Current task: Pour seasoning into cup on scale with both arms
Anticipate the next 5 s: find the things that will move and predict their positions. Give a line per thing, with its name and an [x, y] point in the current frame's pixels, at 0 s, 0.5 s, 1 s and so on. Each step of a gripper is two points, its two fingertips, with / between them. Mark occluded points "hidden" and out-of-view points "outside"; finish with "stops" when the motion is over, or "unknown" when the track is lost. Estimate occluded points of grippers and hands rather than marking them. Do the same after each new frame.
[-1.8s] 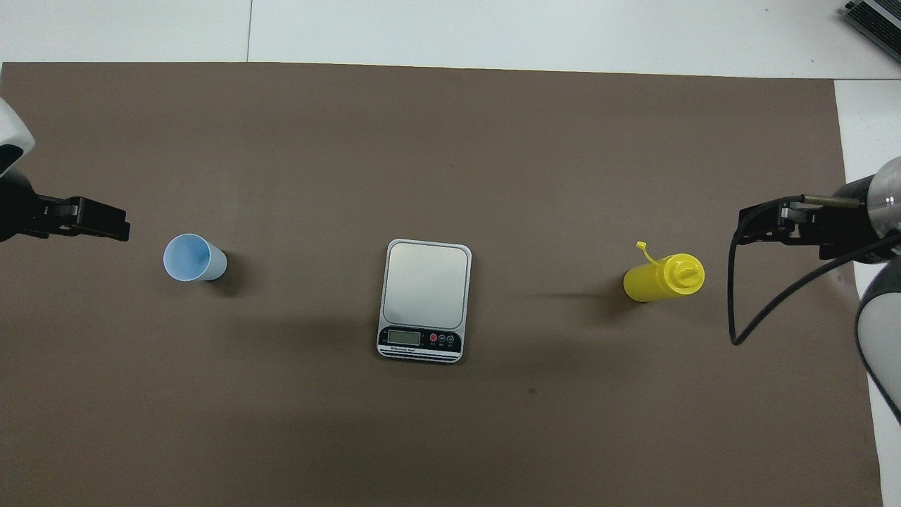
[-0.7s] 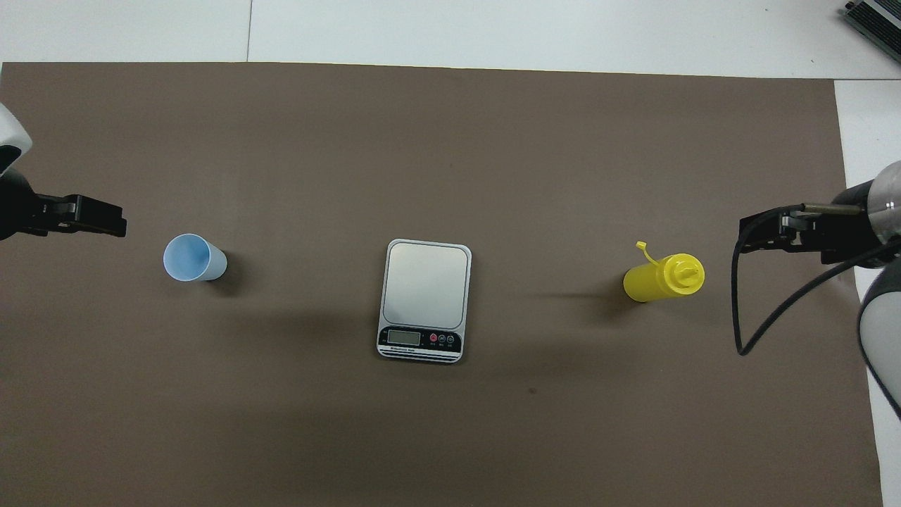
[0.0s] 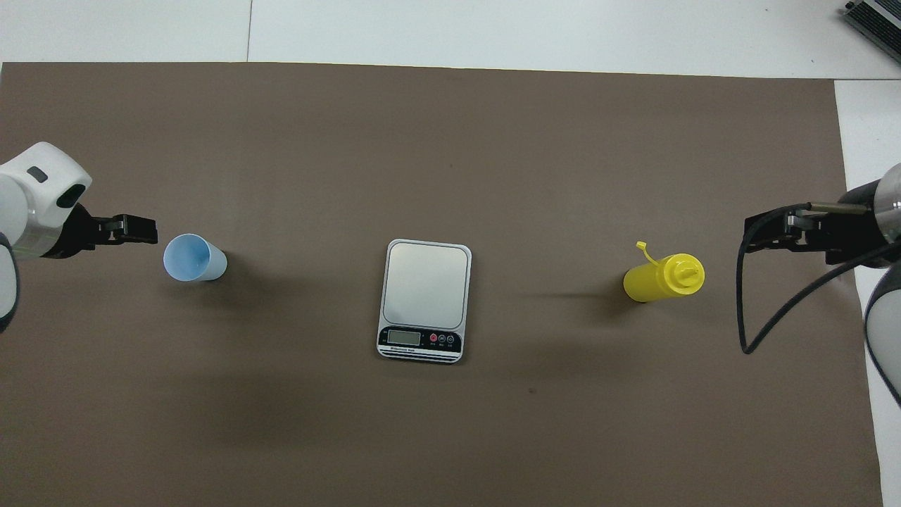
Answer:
light blue cup: [194, 259] [194, 259] [192, 257] [180, 243] [182, 227] [258, 217] [356, 238] [398, 254] [416, 264] stops
robot's left gripper: [156, 238]/[99, 246] [178, 253]/[125, 265] [191, 260]/[144, 273] [170, 263]/[168, 264] [150, 230]/[148, 231] [240, 220]/[238, 220] [355, 245]/[353, 246] [385, 258]/[383, 259] [400, 266]/[398, 266] [410, 262]/[387, 265] [366, 230]/[308, 238]
robot's right gripper: [827, 254]/[749, 244] [827, 254]/[749, 243] [827, 254]/[749, 243] [828, 254]/[750, 243] [828, 254]/[750, 243] [828, 254]/[750, 243] [829, 254]/[751, 243] [835, 255]/[757, 243] [840, 256]/[763, 243] [839, 260]/[765, 230] [810, 263]/[761, 213]

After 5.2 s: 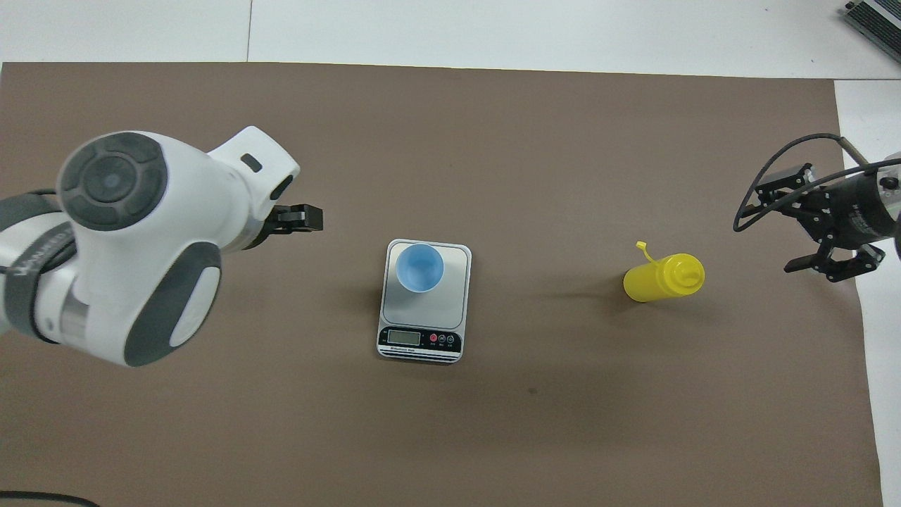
yellow squeeze bottle: [663, 277] [663, 277] [663, 277] [662, 277] [633, 255] [574, 231] [531, 217] [528, 192] [525, 177] [502, 170] [472, 178]
robot's left gripper: [303, 221]/[240, 226] [178, 234]/[104, 226] [130, 232]/[50, 225] [118, 232]/[39, 229] [109, 236]/[28, 232] [112, 233]/[33, 230] stops
robot's right gripper: [788, 263]/[746, 214] [735, 269]/[702, 222] [701, 282]/[673, 236] [667, 295]/[645, 248] [638, 278]/[629, 250] [580, 254]/[578, 225] [543, 241]/[541, 210] [535, 209]/[524, 178] [535, 179]/[517, 150] [487, 189]/[465, 164] [486, 181]/[460, 159]

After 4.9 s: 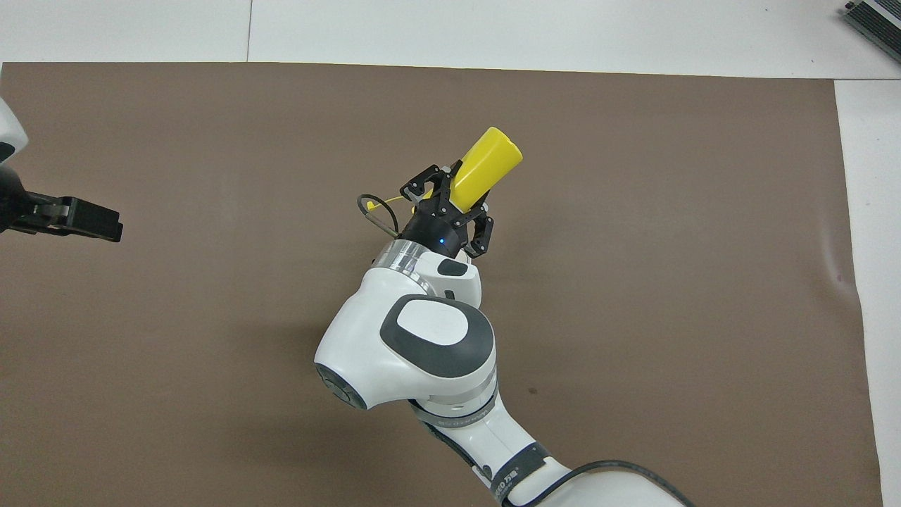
yellow squeeze bottle: [472, 179] [473, 176] [470, 175] [469, 175] [470, 179] [479, 201] [507, 216] [548, 239] [609, 256] [615, 267] [619, 275]
robot's right gripper: [485, 184]/[459, 161] [487, 180]/[460, 159] [482, 177]/[452, 159] [482, 176]/[453, 158] [484, 180]/[457, 159] [481, 217]/[466, 187] [513, 232]/[508, 199] [559, 256]/[552, 225] [624, 280]/[612, 251] [618, 293]/[607, 263] [637, 297]/[620, 245]

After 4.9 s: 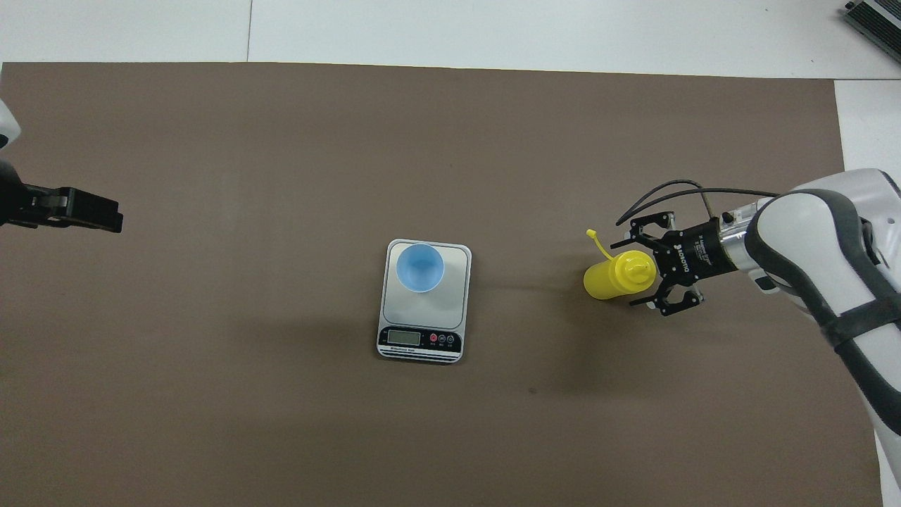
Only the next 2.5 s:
robot's right gripper: [631, 300]/[613, 249] [682, 296]/[659, 244] [722, 285]/[669, 253] [733, 252]/[665, 241] [779, 213]/[703, 201] [820, 239]/[742, 227]

